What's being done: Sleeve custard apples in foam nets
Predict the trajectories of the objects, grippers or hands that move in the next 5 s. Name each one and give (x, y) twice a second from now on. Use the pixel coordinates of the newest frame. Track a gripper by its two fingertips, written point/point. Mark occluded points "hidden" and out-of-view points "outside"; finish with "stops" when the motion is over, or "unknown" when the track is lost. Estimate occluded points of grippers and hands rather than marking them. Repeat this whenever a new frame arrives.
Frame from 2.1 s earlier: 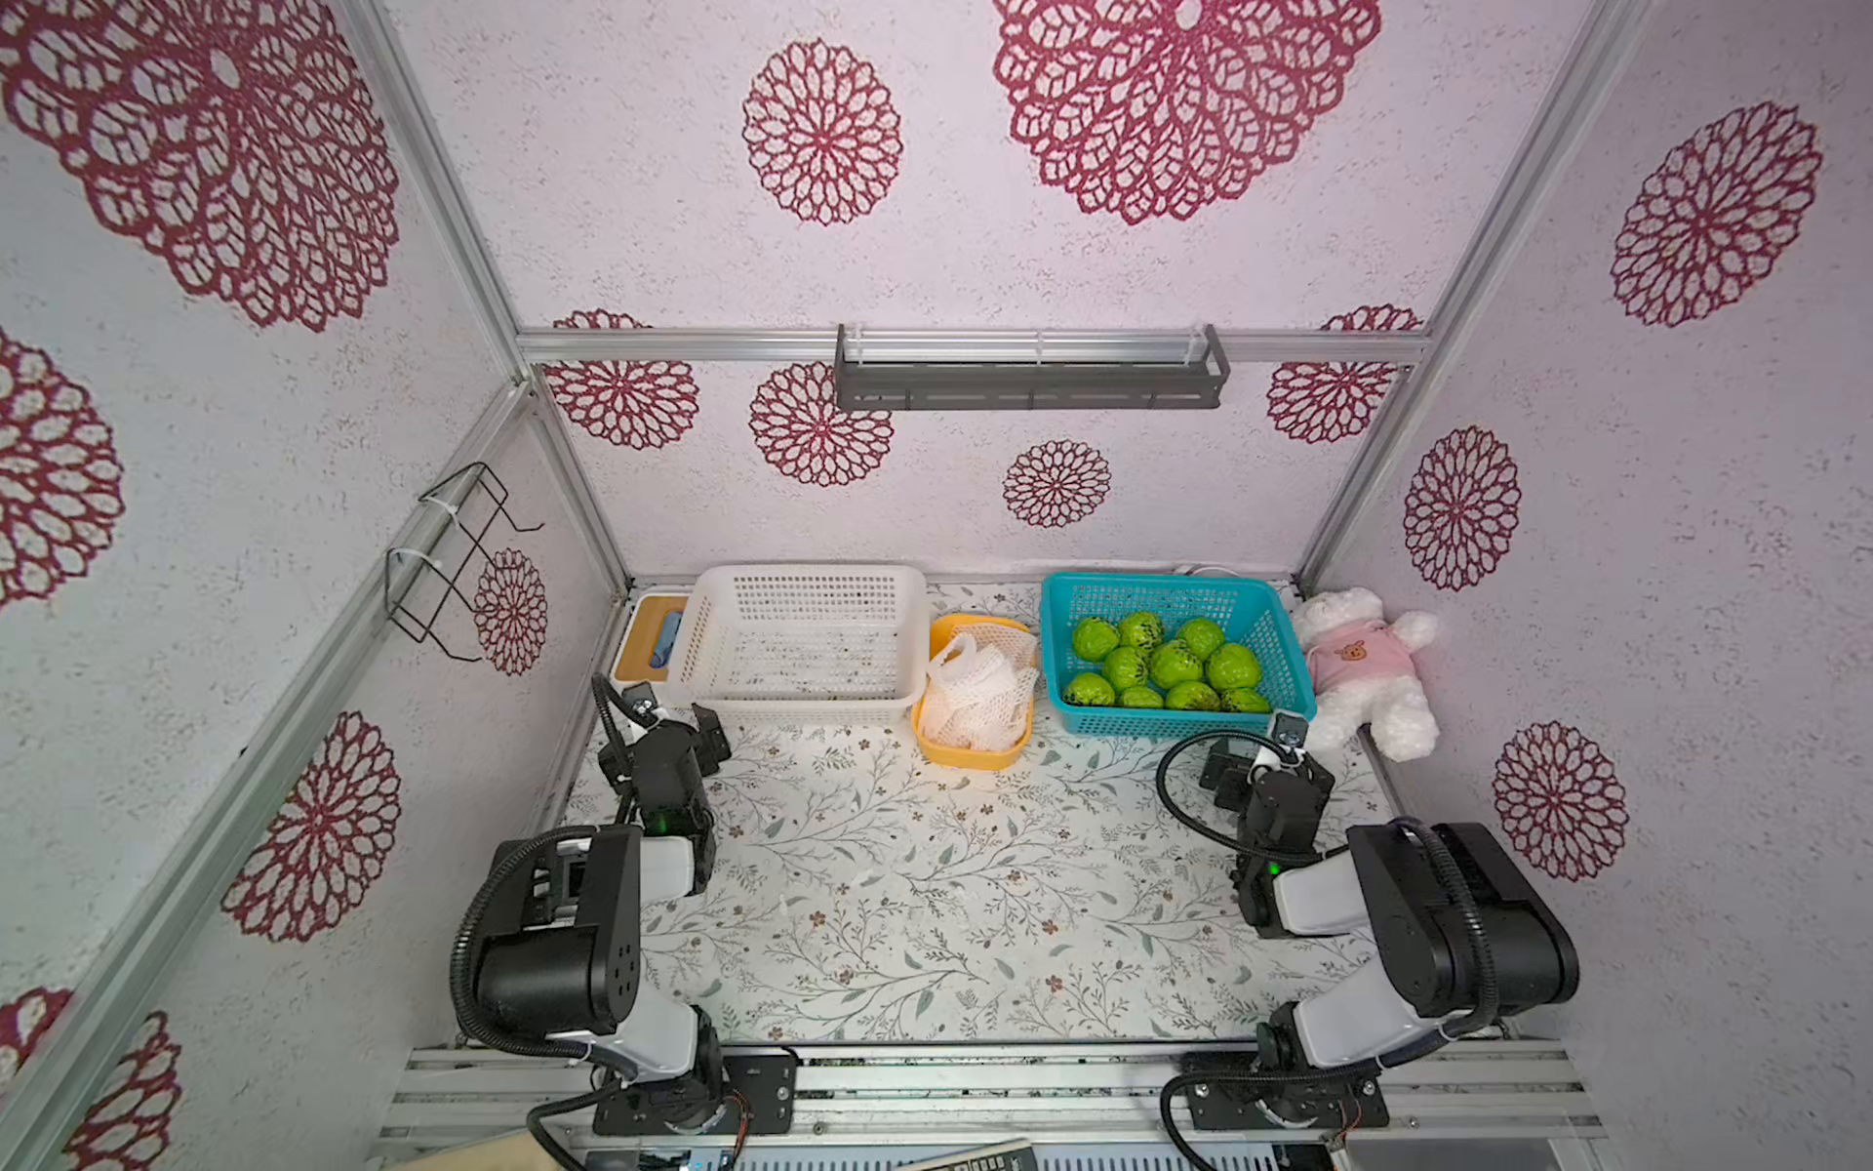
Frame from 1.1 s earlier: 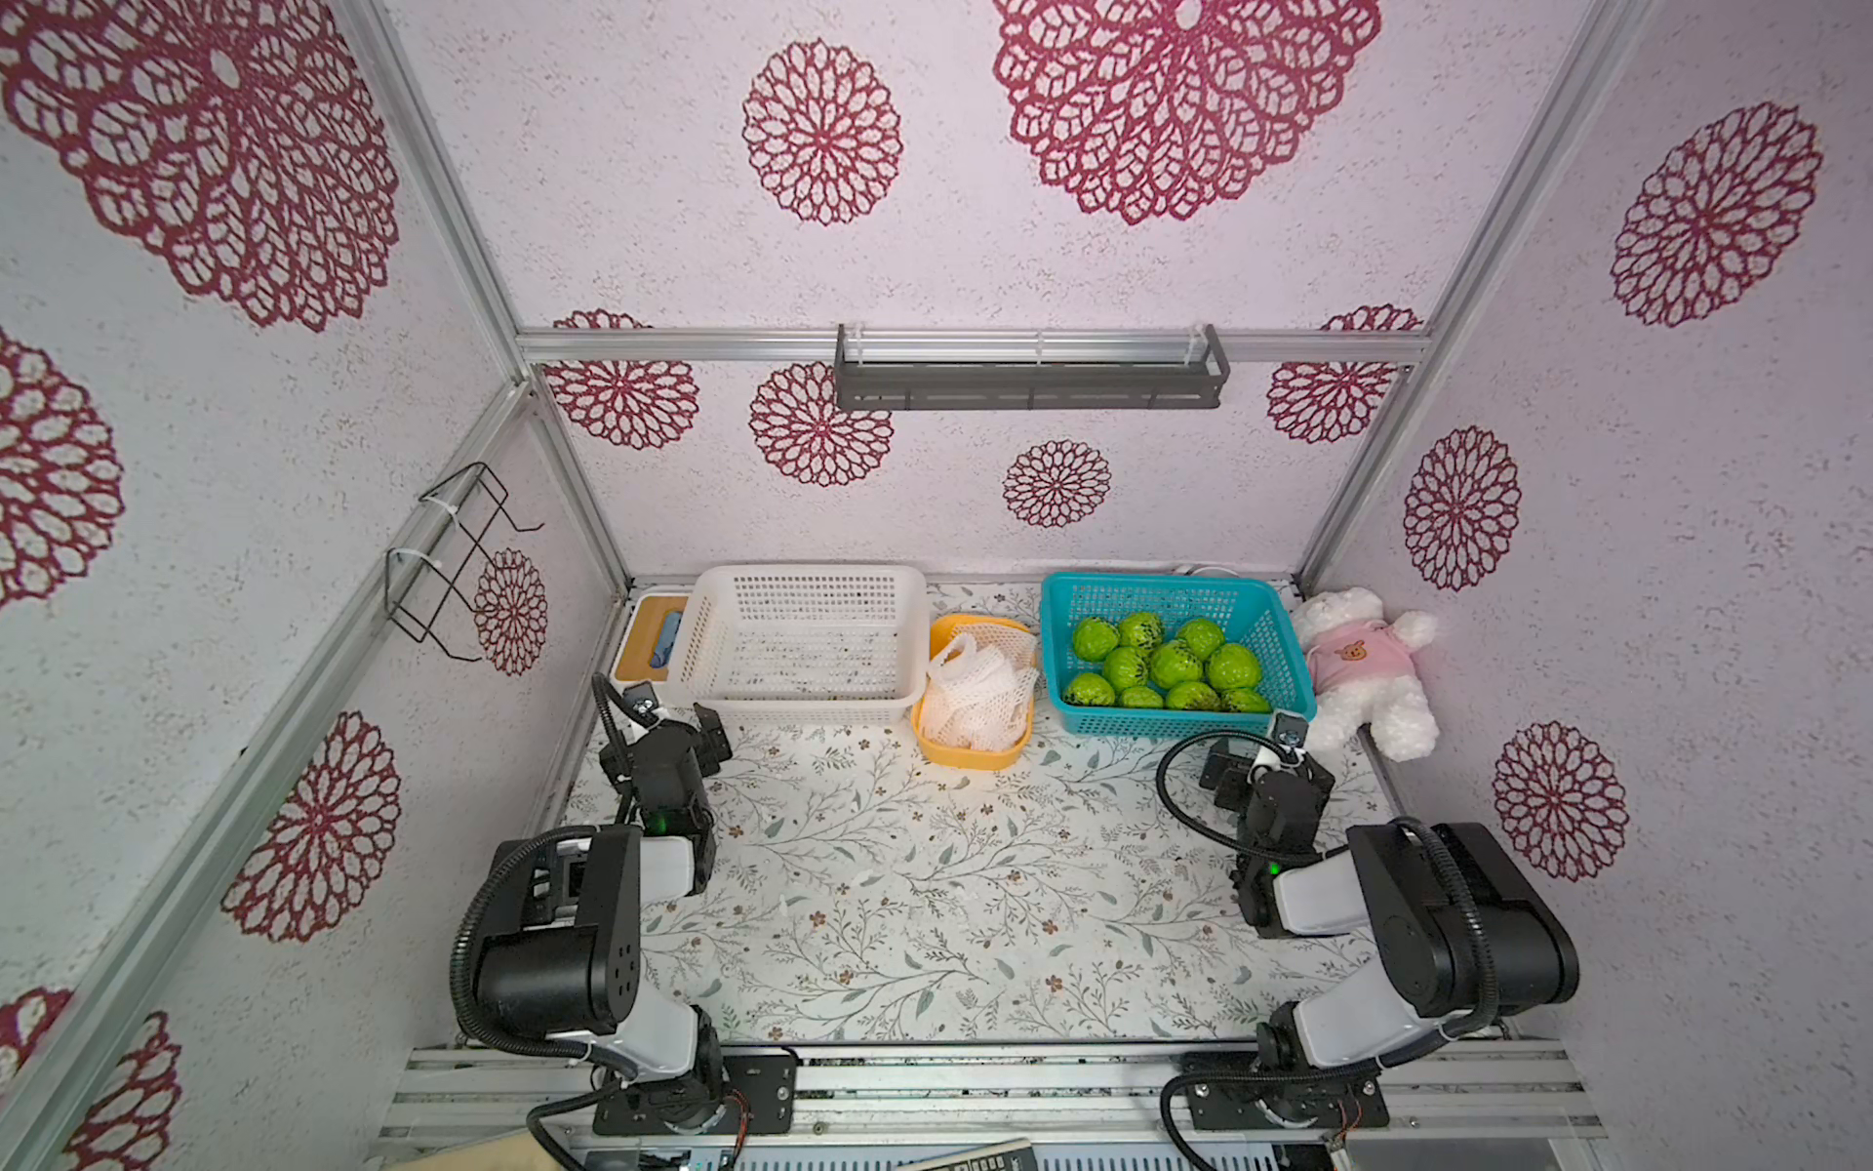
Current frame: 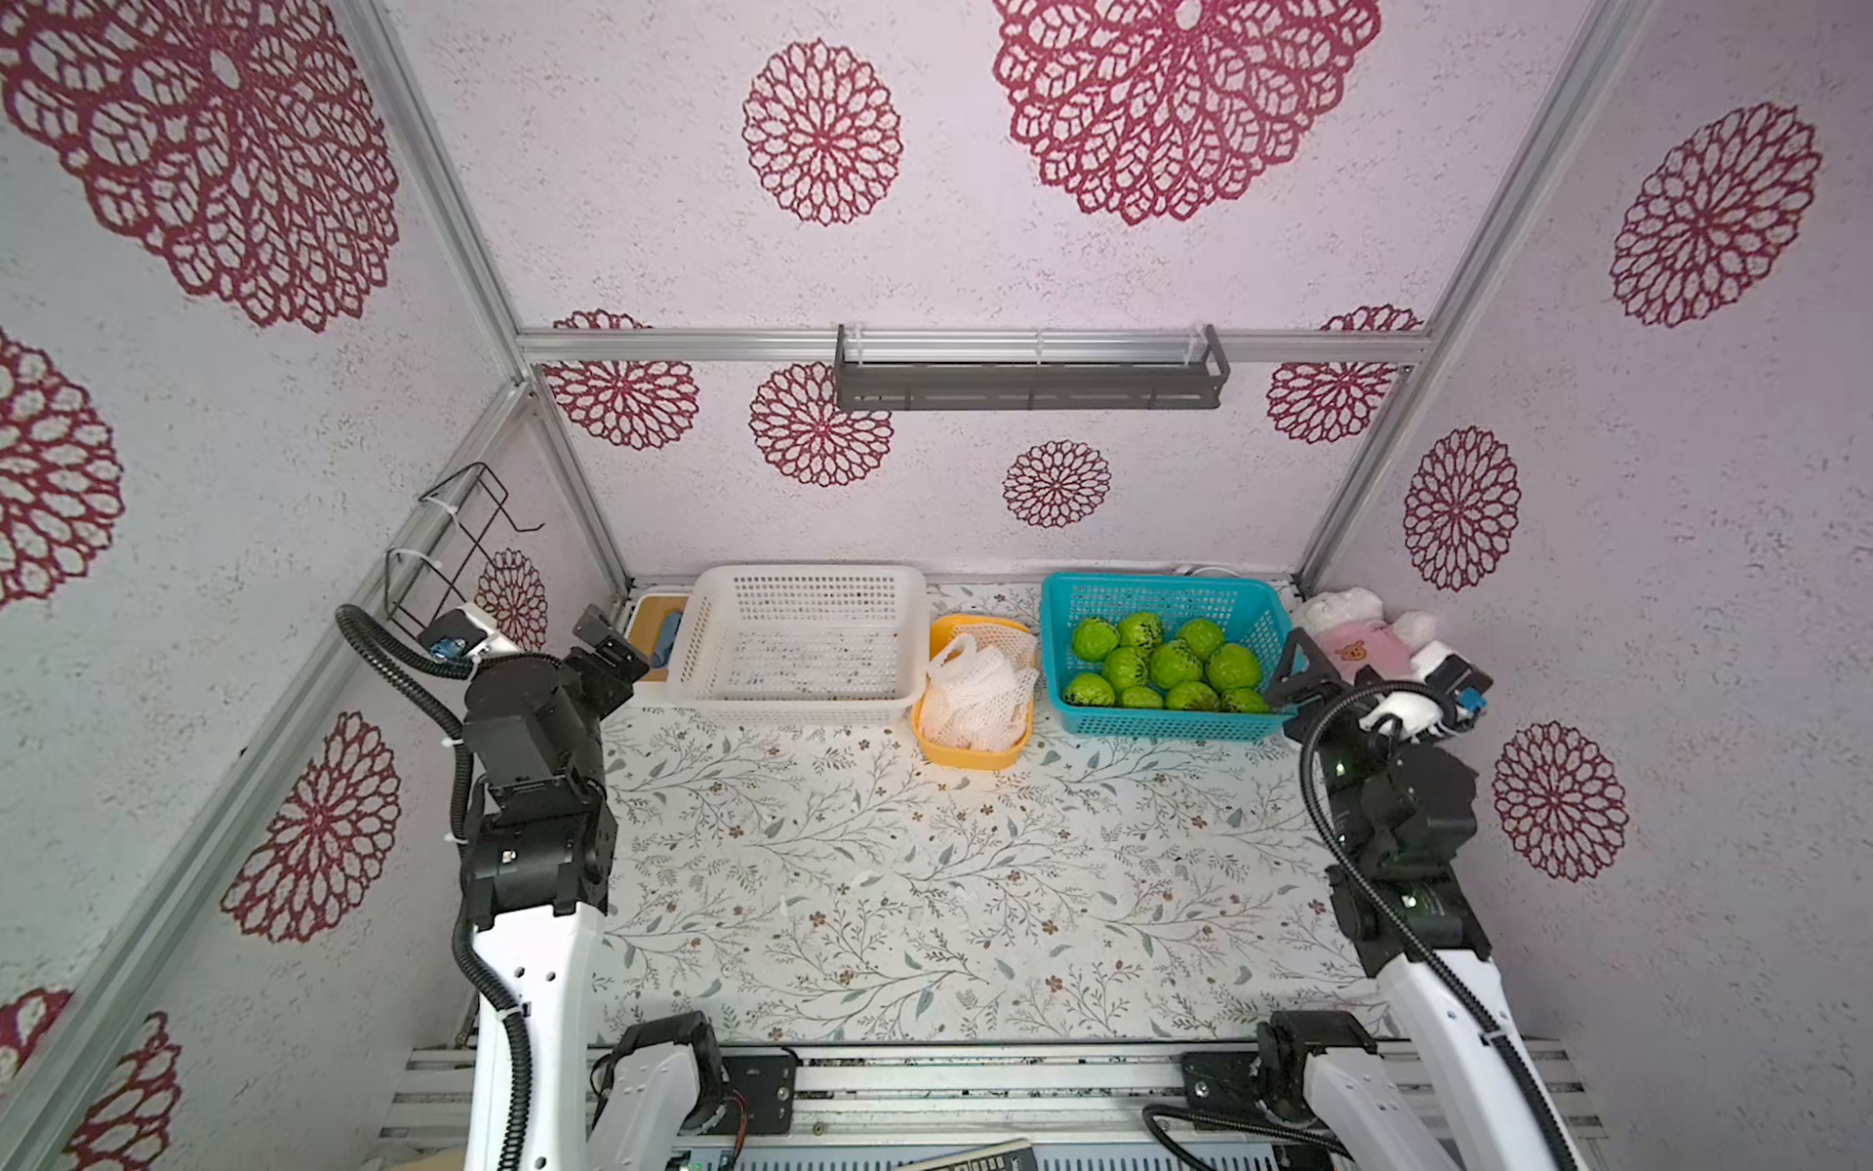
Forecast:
green custard apple: (1174, 665) (1174, 665) (1174, 665) (1174, 665) (1174, 665) (1175, 661) (1179, 644) (1176, 631) (1157, 610) (1131, 622) (1110, 643)
robot's left gripper: (528, 670)/(602, 611) (790, 623)/(871, 617) (892, 648)/(966, 660) (905, 646)/(979, 659) (913, 641)/(987, 655) (901, 631)/(978, 644) (894, 624)/(976, 640) (903, 623)/(984, 646) (946, 617)/(1026, 650) (1020, 628)/(1083, 685) (1064, 620)/(1116, 690)
robot's right gripper: (1291, 634)/(1355, 670) (1202, 610)/(1267, 641) (1171, 651)/(1231, 669) (1162, 666)/(1218, 673) (1158, 665)/(1207, 667) (1163, 665)/(1208, 668) (1175, 643)/(1221, 651) (1170, 632)/(1212, 645) (1152, 605)/(1183, 626) (1129, 619)/(1149, 639) (1108, 637)/(1124, 656)

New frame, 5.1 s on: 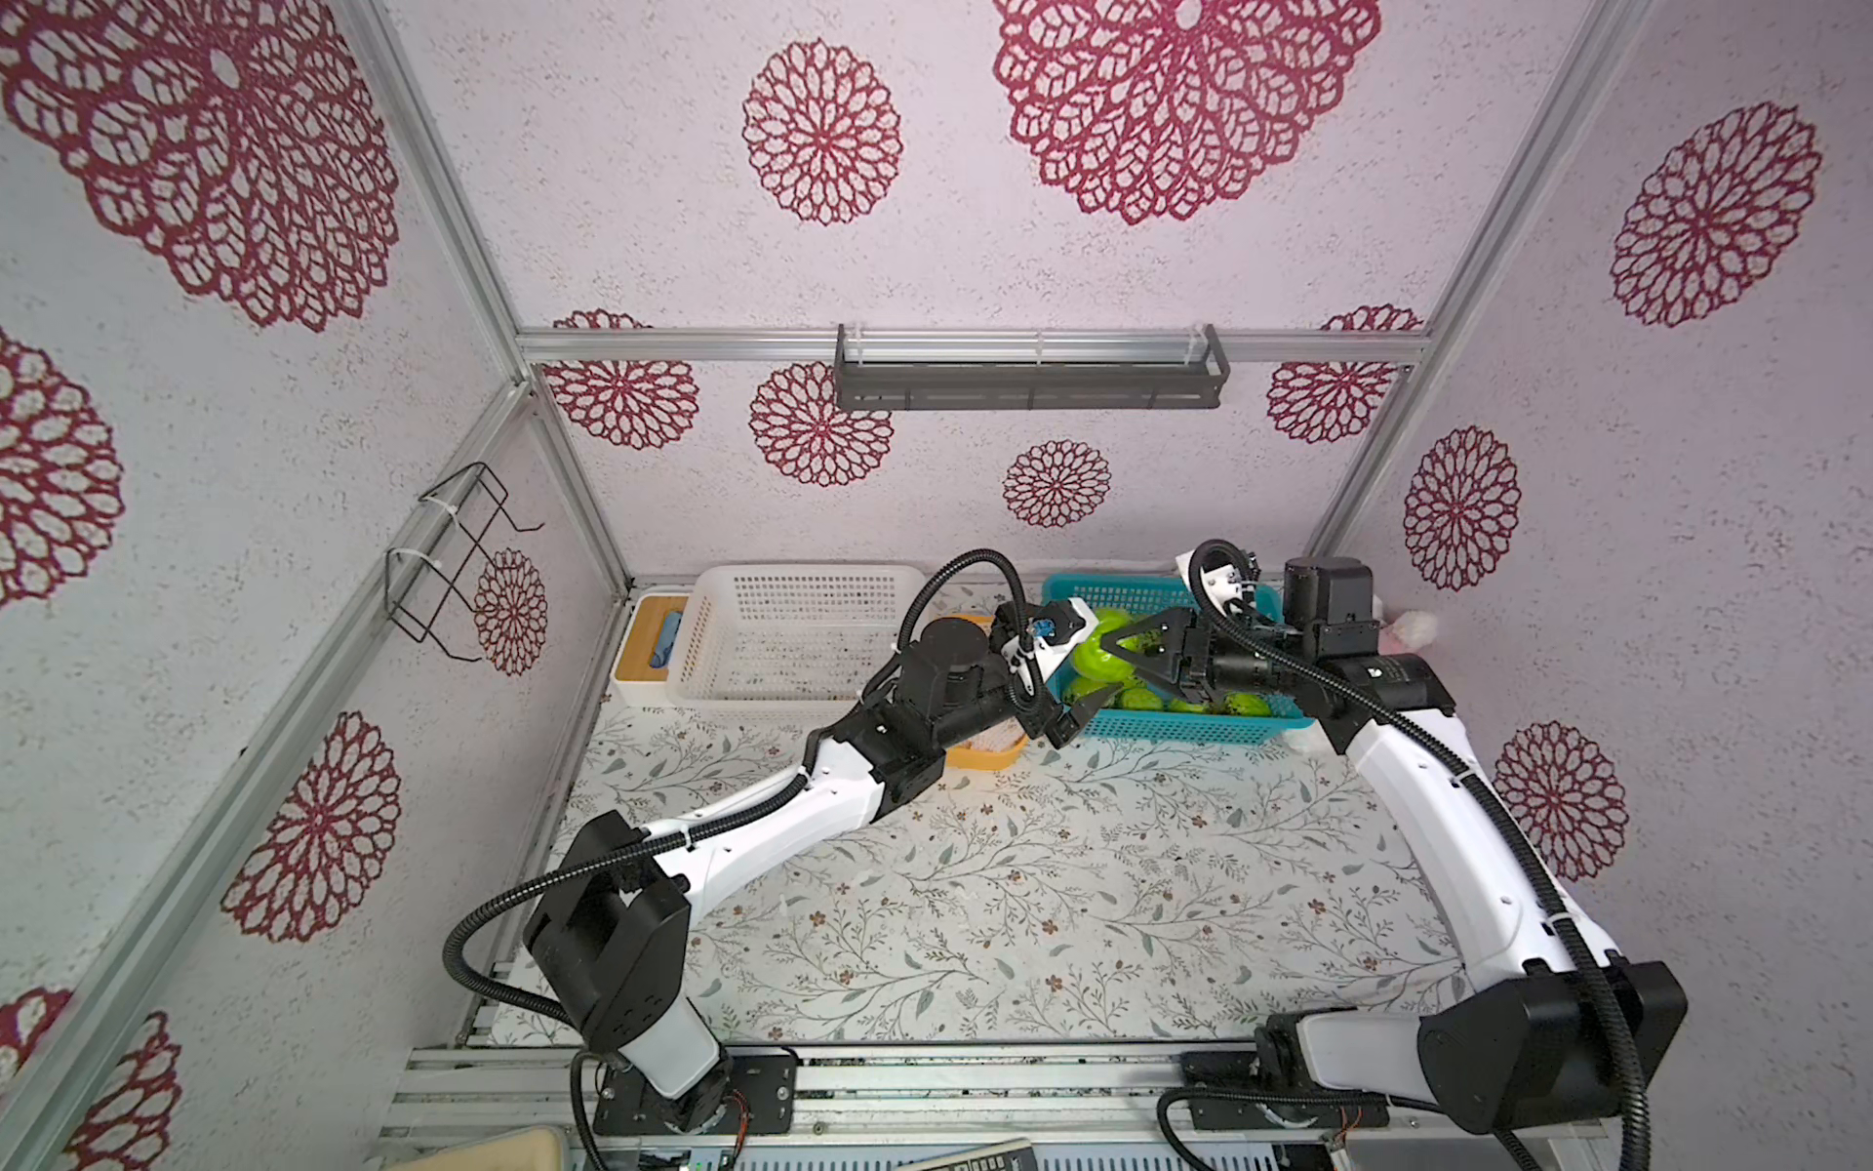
green custard apple: (1106, 647) (1102, 653) (1062, 685) (998, 735) (976, 852) (969, 920) (978, 916) hidden hidden (980, 913) (980, 913)
robot's left gripper: (1068, 616)/(1120, 687) (1088, 615)/(1130, 673) (1084, 613)/(1124, 665) (987, 706)/(1028, 755) (956, 875)/(994, 923) (965, 882)/(1004, 925) (964, 882)/(1007, 929) (960, 871)/(1014, 932) (929, 768)/(997, 818) (783, 684)/(858, 683) (787, 712)/(855, 705)
robot's right gripper: (1105, 642)/(1120, 660) (1095, 646)/(1108, 668) (1090, 628)/(1106, 662) (1141, 614)/(1181, 648) (1124, 703)/(1188, 721) (1126, 766)/(1193, 779) (1126, 765)/(1193, 777) (1126, 763)/(1194, 774) (1125, 717)/(1190, 723) (1006, 688)/(1059, 683) (955, 665)/(989, 662)

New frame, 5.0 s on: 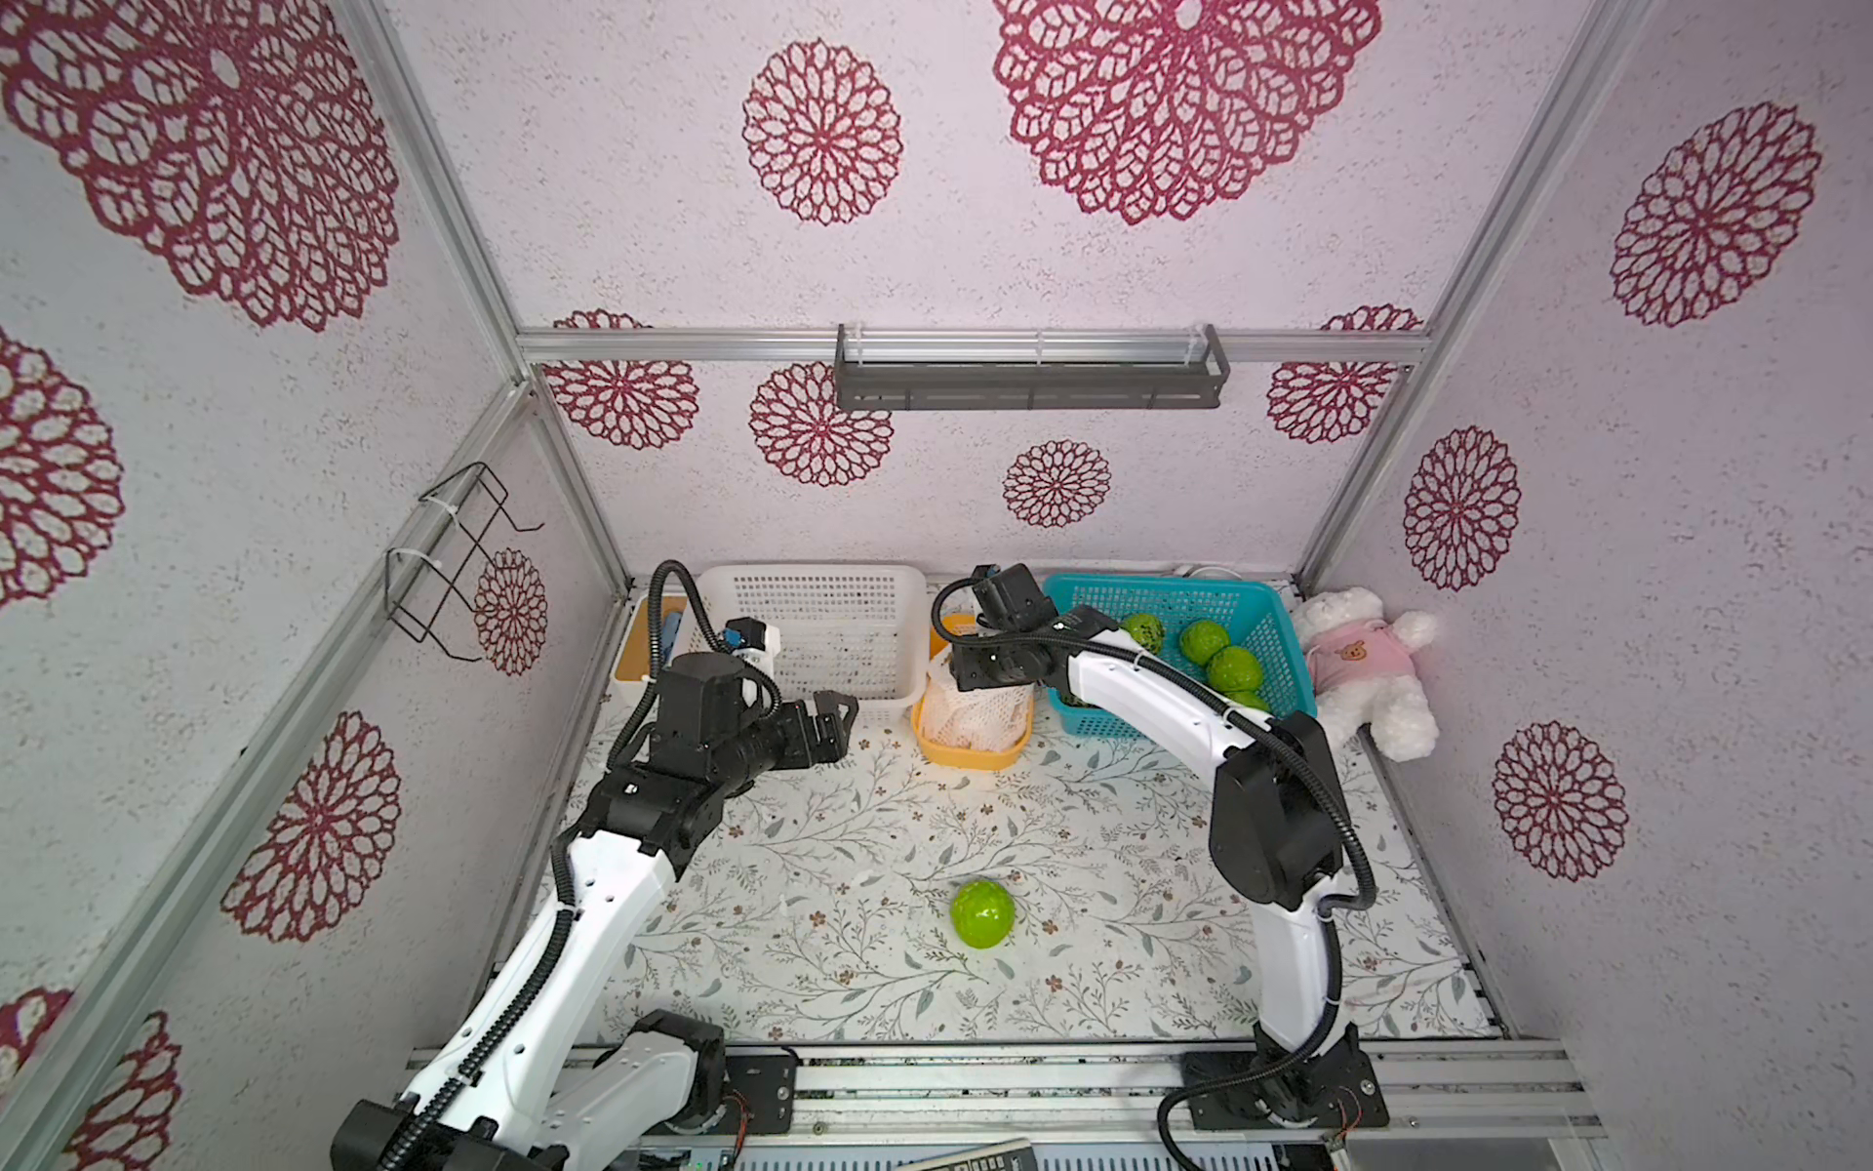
white foam net: (975, 682) (975, 665) (975, 621) (987, 664) (998, 711) (973, 714) (935, 703) (947, 762) (966, 796) (970, 783) (972, 779)
robot's left gripper: (787, 712)/(855, 705) (787, 713)/(856, 707) (814, 708)/(893, 739) (862, 713)/(923, 770) (942, 709)/(978, 754) (991, 724)/(997, 732) (947, 722)/(950, 724) (939, 804)/(941, 807) (959, 818)/(961, 820) stops
robot's right gripper: (953, 664)/(989, 661) (973, 653)/(978, 653) (1001, 615)/(1003, 615) (1016, 660)/(1018, 660) (1041, 716)/(1043, 716) (1049, 718)/(1051, 719) (1053, 695)/(1105, 693) (1037, 776)/(1072, 749) (993, 816)/(1019, 783) stops

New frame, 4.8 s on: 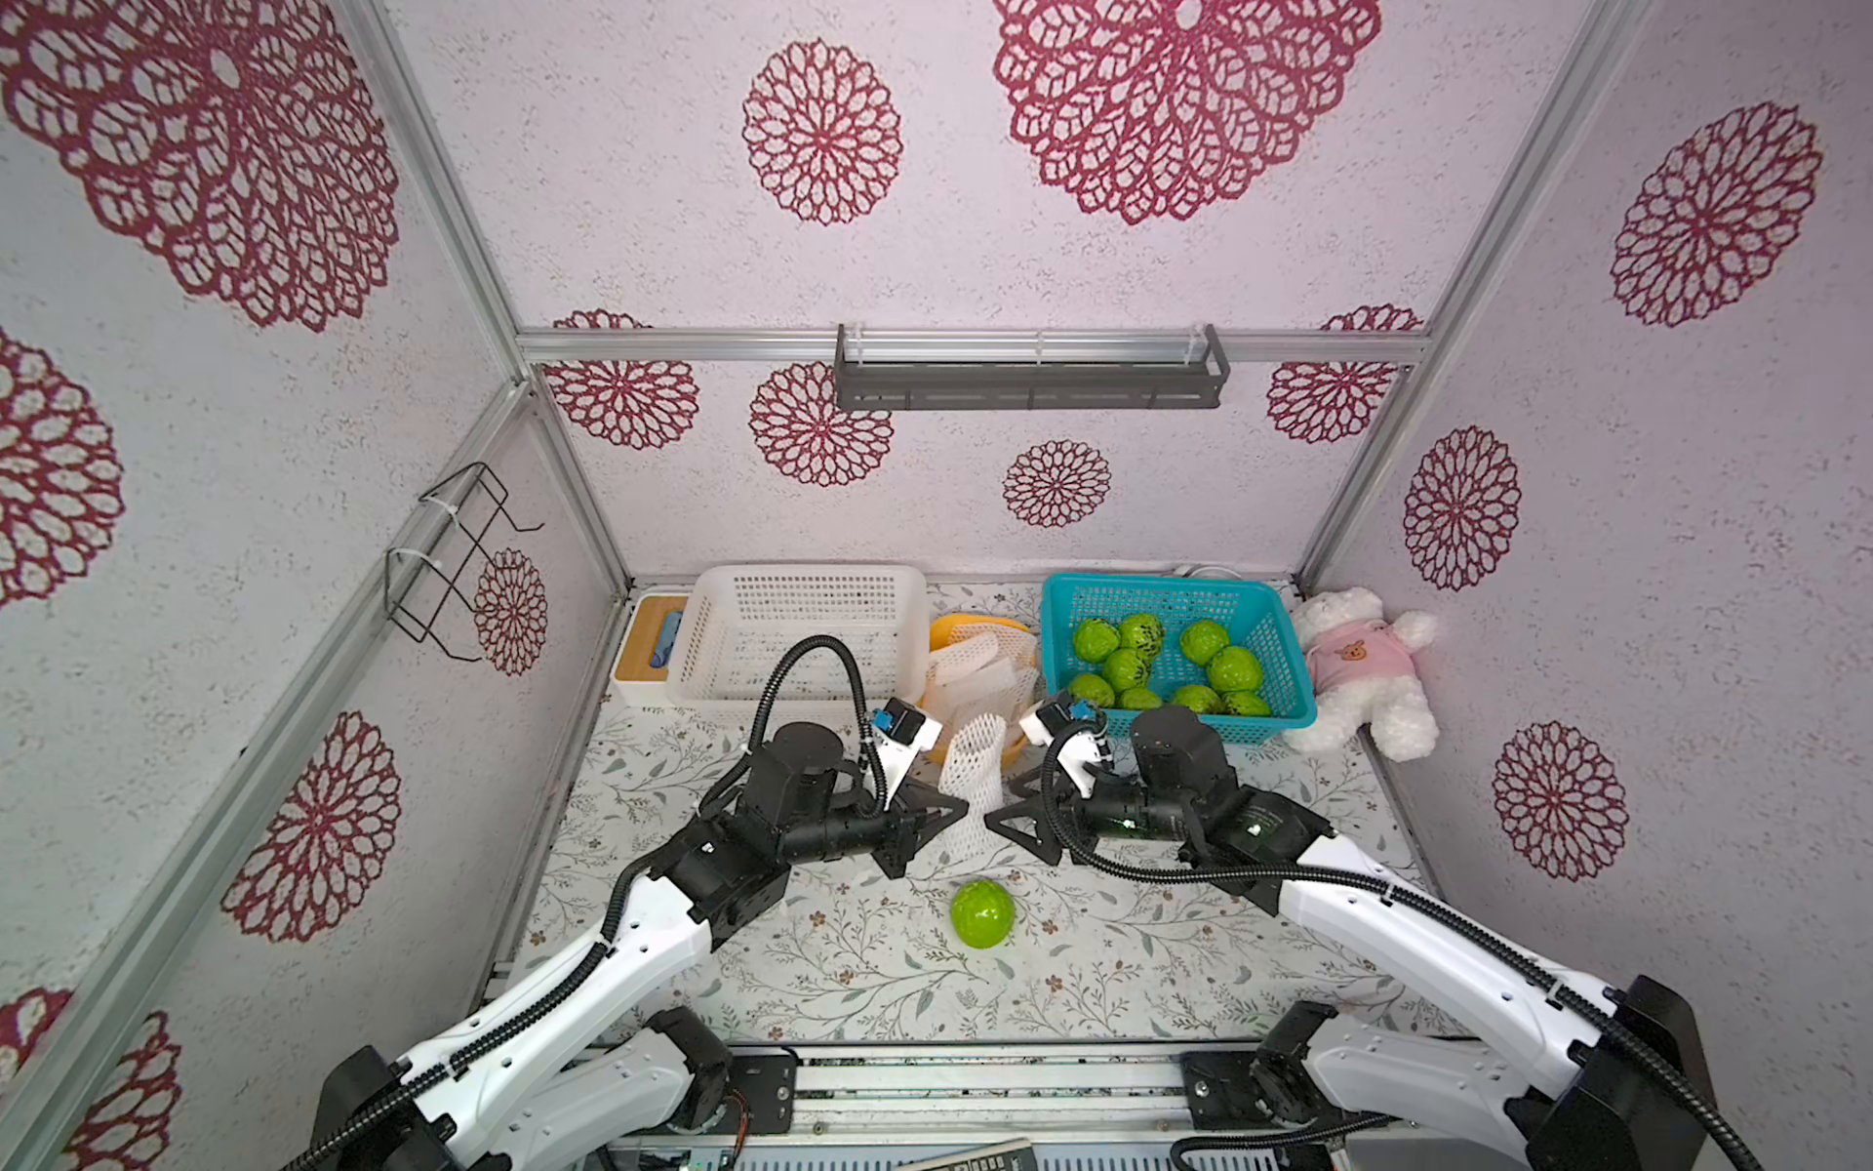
white foam net: (972, 779) (972, 779) (975, 780) (985, 793) (979, 836) (984, 865) (987, 869) (987, 873) (982, 874) (977, 875) (963, 896)
robot's left gripper: (964, 807)/(966, 808) (966, 809)/(968, 811) (948, 789)/(972, 808) (907, 786)/(959, 814) (899, 824)/(953, 846) (905, 851)/(958, 874) (926, 888)/(967, 910) (935, 893)/(973, 912) (958, 904)/(980, 916) (962, 912)/(966, 914) (949, 928)/(951, 928)
robot's right gripper: (986, 822)/(1007, 789) (985, 816)/(995, 802) (992, 807)/(993, 805) (1010, 824)/(1012, 823) (1001, 860)/(1003, 859) (1003, 893)/(1004, 891) (999, 898)/(1001, 896) (998, 907)/(1001, 903) (997, 910)/(1001, 906) (994, 910)/(1006, 900) (997, 894)/(1023, 872)

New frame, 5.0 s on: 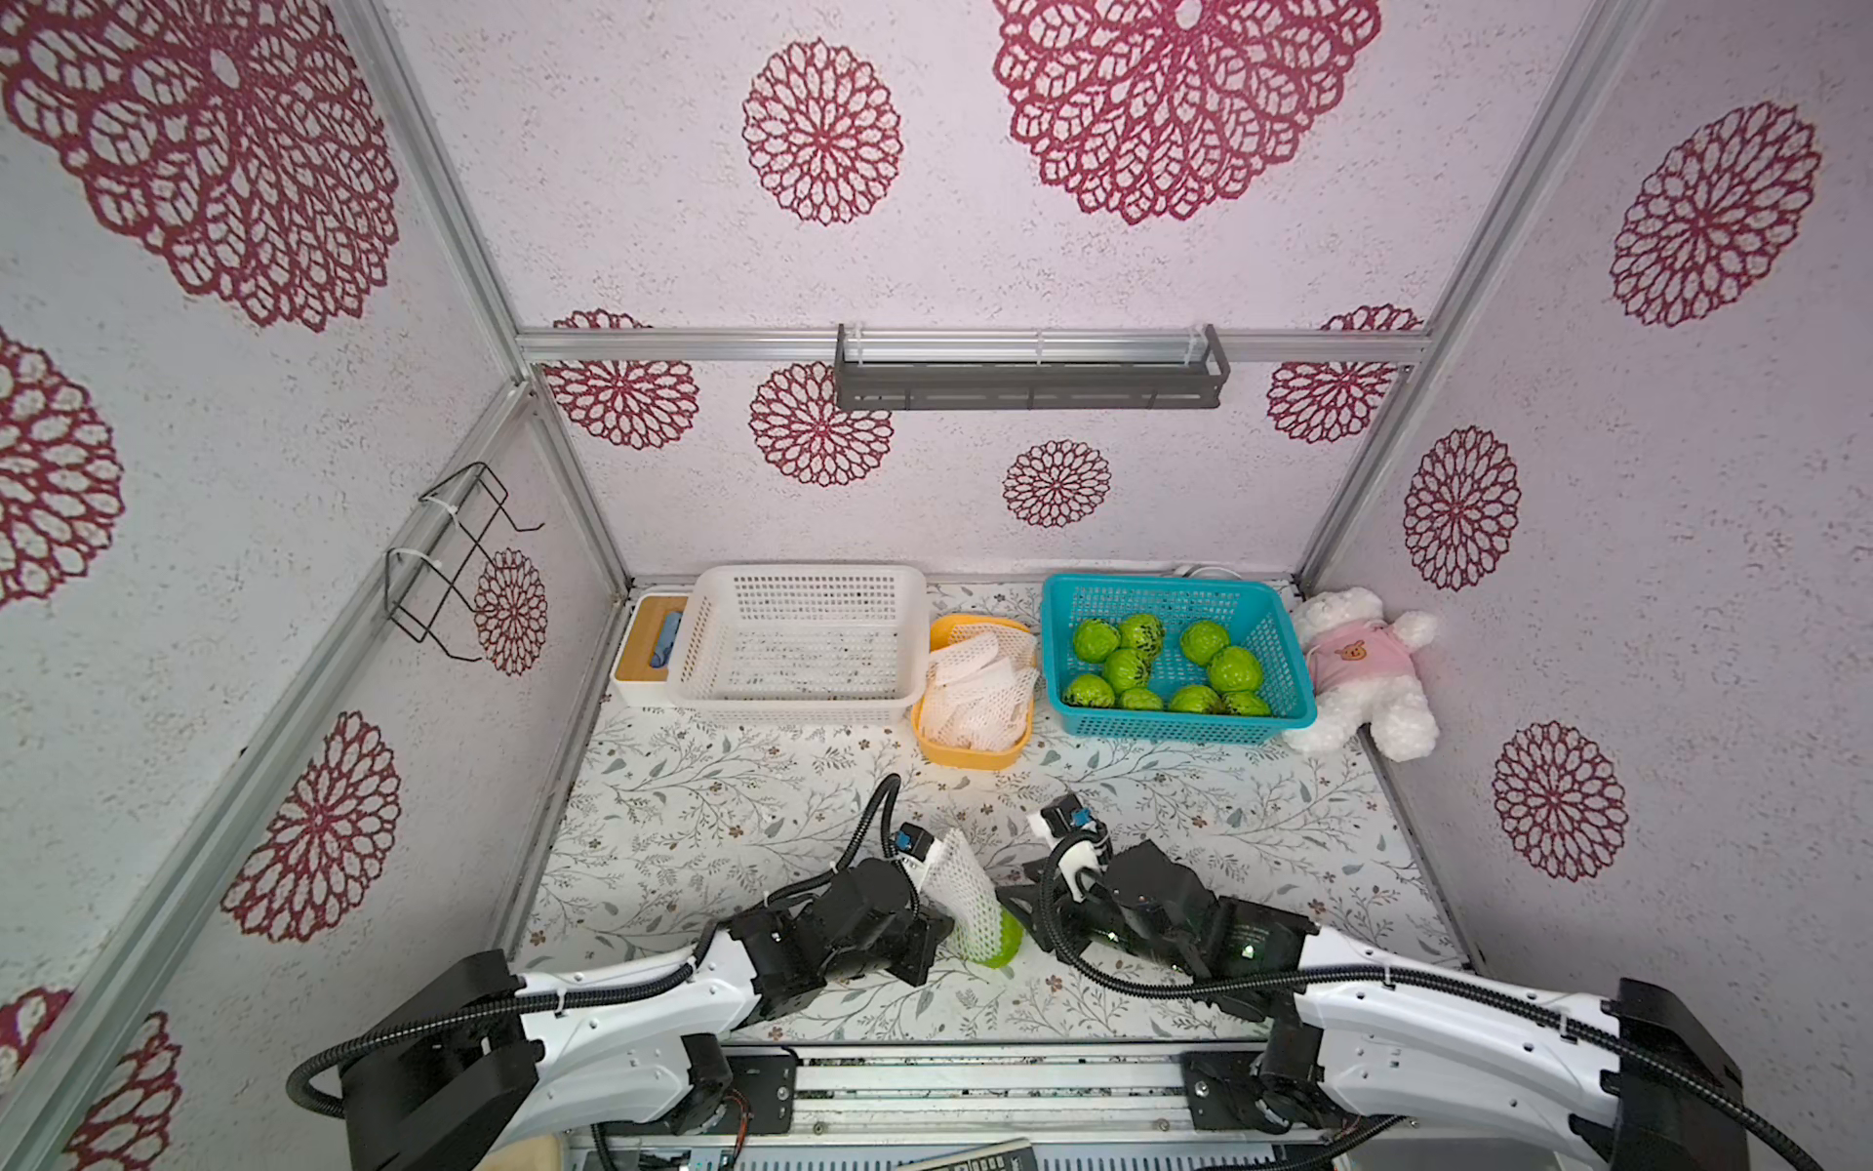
white foam net: (963, 896) (966, 899) (998, 864) (988, 852) (1004, 818) (1020, 816) (1036, 823) (1048, 828) (1054, 843) (1060, 821) (1054, 802)
robot's left gripper: (949, 928)/(951, 928) (949, 931)/(951, 931) (970, 887)/(971, 888) (982, 874)/(984, 875) (974, 852)/(975, 853) (999, 869)/(1001, 870) (1011, 864)/(1013, 866) (951, 854)/(991, 873) (945, 879)/(991, 900) (956, 840)/(1006, 873) (953, 810)/(1004, 848)
robot's right gripper: (997, 894)/(1023, 872) (1007, 902)/(1036, 886) (1014, 878)/(1047, 866) (1015, 870)/(1044, 855) (1063, 857)/(1084, 835) (1052, 848)/(1067, 830) (1043, 836)/(1049, 829) (1063, 832)/(1065, 831) (1063, 846)/(1065, 845) (1080, 777)/(1081, 777) (1066, 795)/(1067, 795)

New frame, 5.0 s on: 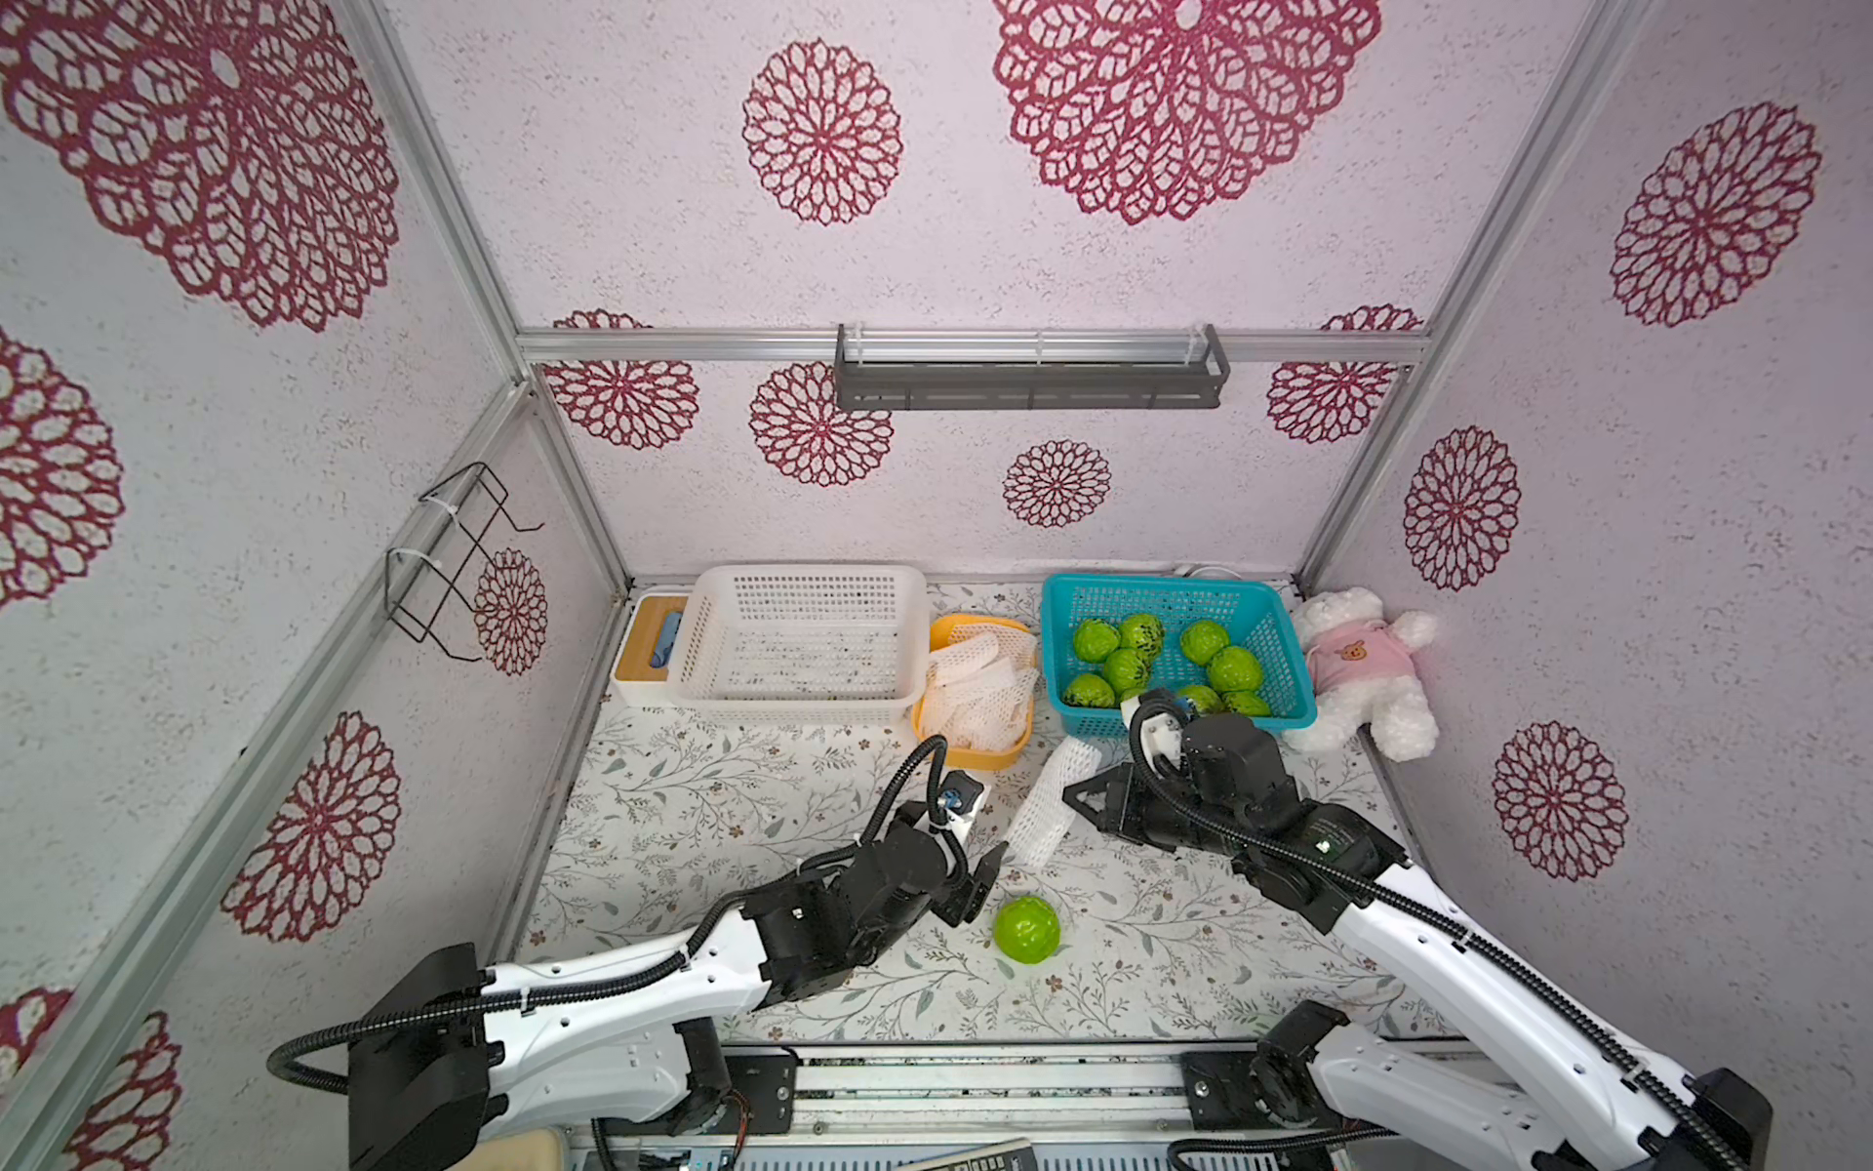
white foam net: (1054, 802) (1057, 799) (1059, 793) (1061, 791) (1059, 779) (1054, 759) (1057, 745) (1075, 723) (1087, 709) (1078, 710) (1068, 711)
robot's left gripper: (953, 810)/(1004, 848) (979, 816)/(1022, 856) (988, 803)/(1030, 842) (1013, 808)/(1028, 822) (1016, 818)/(1018, 820) (979, 765)/(981, 766) (990, 753)/(992, 754) (1009, 730)/(1011, 731) (1023, 724)/(1025, 724) (1021, 720)/(1022, 720) (986, 706)/(988, 706)
robot's right gripper: (1066, 795)/(1067, 795) (1070, 790)/(1071, 791) (1073, 787)/(1075, 788) (1073, 788)/(1078, 791) (1064, 768)/(1086, 783) (1072, 773)/(1091, 778) (1066, 767)/(1079, 771) (1057, 753)/(1068, 761) (1054, 731)/(1064, 739) (1054, 732)/(1056, 734) (1060, 746)/(1060, 746)

